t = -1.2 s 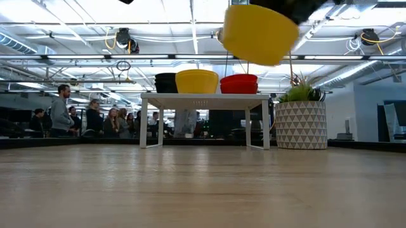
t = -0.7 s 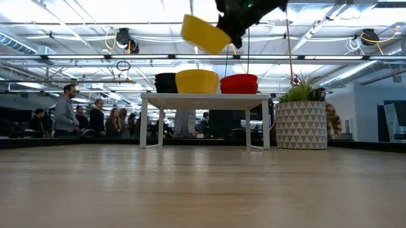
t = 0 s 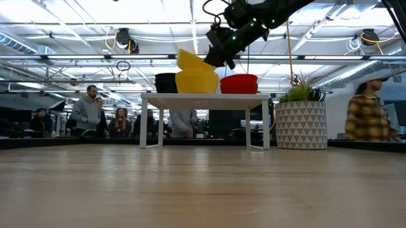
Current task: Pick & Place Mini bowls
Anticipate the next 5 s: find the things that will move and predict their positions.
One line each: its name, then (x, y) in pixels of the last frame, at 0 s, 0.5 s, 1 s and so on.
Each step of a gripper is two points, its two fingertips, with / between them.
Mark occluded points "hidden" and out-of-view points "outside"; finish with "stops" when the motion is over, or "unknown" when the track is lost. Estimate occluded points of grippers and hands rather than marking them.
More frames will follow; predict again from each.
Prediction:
yellow mini bowl: (195, 65) (196, 71) (198, 73) stops
right gripper: (202, 65)/(207, 70) (202, 71)/(209, 75) (203, 73)/(217, 78) (204, 72)/(222, 79) outside outside outside outside outside (307, 40)/(298, 54) (306, 46)/(298, 60)

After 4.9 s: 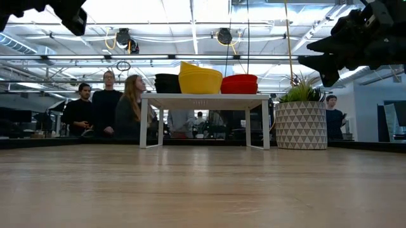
left gripper: outside (82, 1)/(63, 0) (87, 18)/(70, 0) (99, 54)/(95, 35) stops

